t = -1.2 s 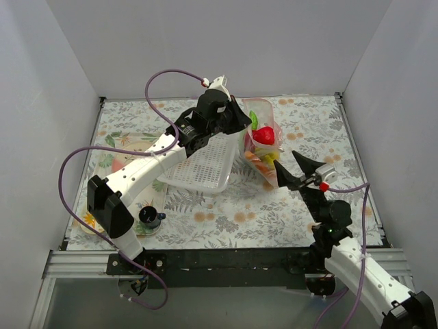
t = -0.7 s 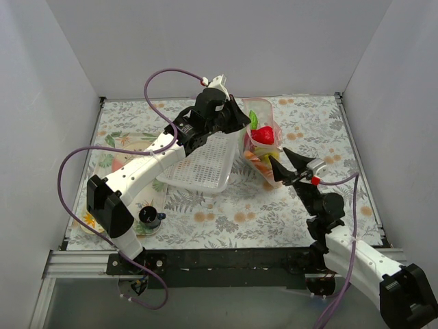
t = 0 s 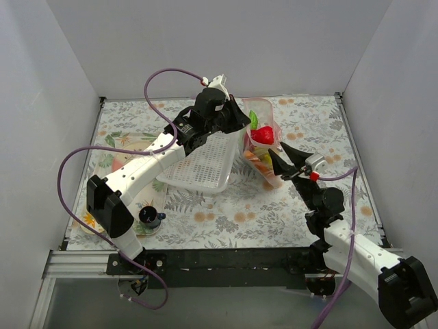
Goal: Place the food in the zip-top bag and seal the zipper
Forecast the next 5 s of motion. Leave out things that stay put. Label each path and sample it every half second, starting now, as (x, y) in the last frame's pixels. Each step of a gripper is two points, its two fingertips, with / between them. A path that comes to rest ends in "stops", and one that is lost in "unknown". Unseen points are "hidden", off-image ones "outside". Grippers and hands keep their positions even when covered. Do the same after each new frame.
clear zip-top bag with food: (262, 140) (262, 140) (262, 140) (261, 139) (261, 139) (261, 141) (261, 141) (261, 141) (264, 142) (274, 147) (283, 156)
robot's left gripper: (249, 121)/(250, 120) (249, 121)/(250, 120) (249, 121)/(250, 120) (237, 117)/(252, 110) (267, 149)/(280, 141) (274, 144)/(282, 137) (276, 143)/(280, 139) (273, 142)/(276, 140) (271, 135)/(274, 132) (268, 120)/(270, 117) (261, 113)/(263, 111)
robot's right gripper: (269, 148)/(280, 141) (269, 149)/(280, 143) (275, 146)/(277, 145) (275, 144)/(275, 144) (275, 143)/(275, 143) (275, 142)/(275, 142) (275, 142)/(275, 142) (275, 143)/(275, 143) (279, 143)/(279, 143) (288, 143)/(288, 143) (297, 148)/(297, 148)

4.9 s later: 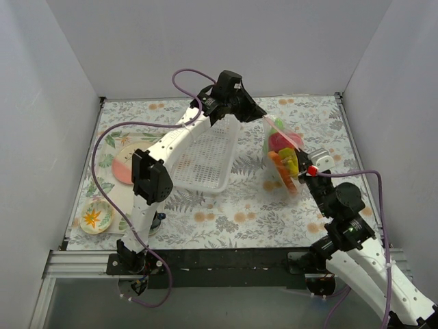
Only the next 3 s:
clear zip-top bag with food: (283, 156) (283, 158) (276, 155) (264, 162) (259, 174) (261, 179) (261, 179)
robot's left gripper: (262, 115)/(264, 112) (262, 108)/(264, 106) (254, 107)/(256, 105) (245, 115)/(250, 113) (235, 119)/(253, 114) (206, 126)/(228, 121) (189, 145)/(212, 141)
robot's right gripper: (296, 147)/(296, 147) (298, 149)/(298, 149) (278, 151)/(279, 150) (248, 160)/(266, 145) (250, 140)/(270, 130) (258, 140)/(280, 136) (264, 147)/(286, 145)

